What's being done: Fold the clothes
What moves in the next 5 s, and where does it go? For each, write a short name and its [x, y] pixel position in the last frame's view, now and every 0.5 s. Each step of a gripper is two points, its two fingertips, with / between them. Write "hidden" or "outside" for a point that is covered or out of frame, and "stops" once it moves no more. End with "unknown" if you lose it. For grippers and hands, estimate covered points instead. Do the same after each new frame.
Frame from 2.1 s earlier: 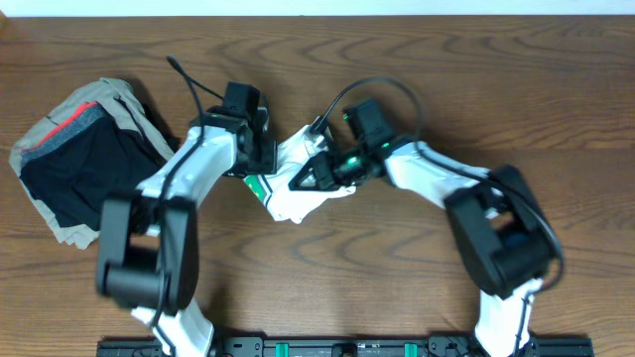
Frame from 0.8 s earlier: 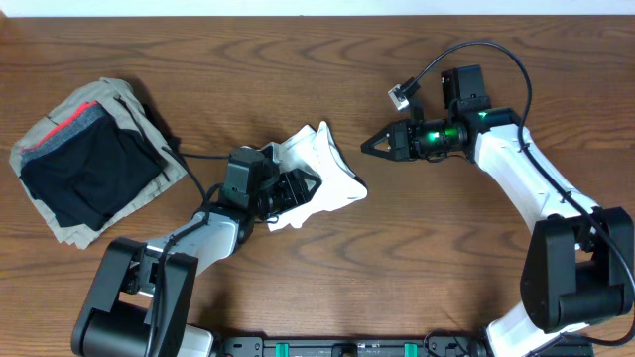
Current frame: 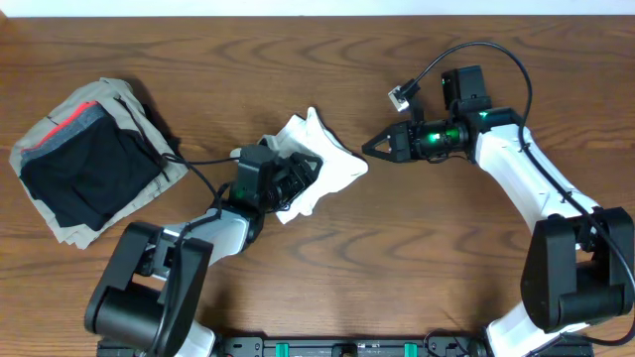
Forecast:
white shirt with green print: [309, 165] [307, 165] [307, 165] [312, 181] [315, 191] [315, 192] [315, 192] [327, 193] [234, 175] [138, 113] [79, 154]
robot's left gripper: [304, 177]/[320, 162] [265, 145]/[301, 136] [240, 142]/[279, 137] [277, 212]/[300, 206] [275, 211]/[310, 200] [251, 193]/[290, 186] [282, 199]/[317, 193] [309, 205]/[310, 205] [222, 170]/[223, 170] [114, 121]/[116, 120] [62, 155]/[63, 154]
robot's right gripper: [365, 148]/[368, 148] [384, 148]/[388, 149] [385, 151]/[389, 152] [386, 152]/[390, 152] [387, 154]/[392, 154] stops

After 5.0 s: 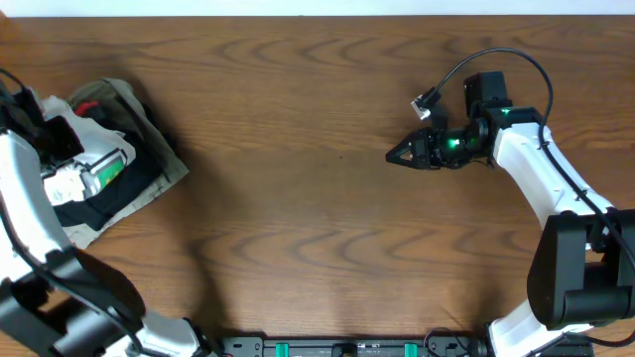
white shirt with green print: [79, 154] [71, 165] [70, 167] stops
robot's left gripper: [62, 155]/[63, 154] [18, 203]/[62, 170] [18, 138]/[59, 106] [84, 155]/[107, 129] [88, 152]/[107, 129] [99, 140]/[127, 125] [123, 114]/[174, 111] [119, 162]/[181, 162] [141, 232]/[207, 235] stops
robot's right gripper: [388, 157]/[392, 157] [388, 158]/[393, 159] [388, 156]/[392, 157] [391, 156]/[395, 157] [391, 156]/[396, 156] [405, 147]/[413, 147] [429, 104]/[472, 101] [488, 104]/[547, 104] [484, 202]/[545, 203] [477, 233]/[535, 234] [475, 199]/[536, 193]

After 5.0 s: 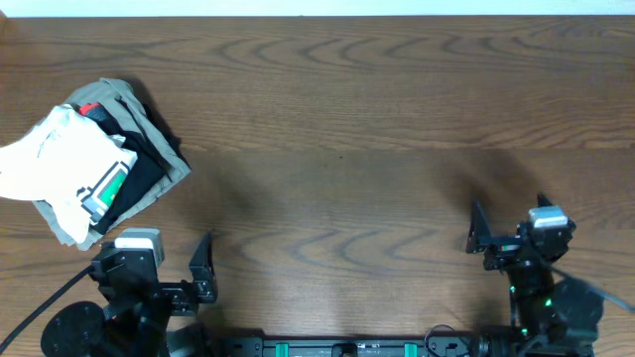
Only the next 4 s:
robot's left gripper: [142, 233]/[207, 236] [142, 233]/[207, 236] [142, 233]/[207, 236] [159, 230]/[220, 239] [162, 198]/[220, 204] stops
robot's right gripper: [475, 199]/[536, 193] [466, 200]/[522, 195] stops

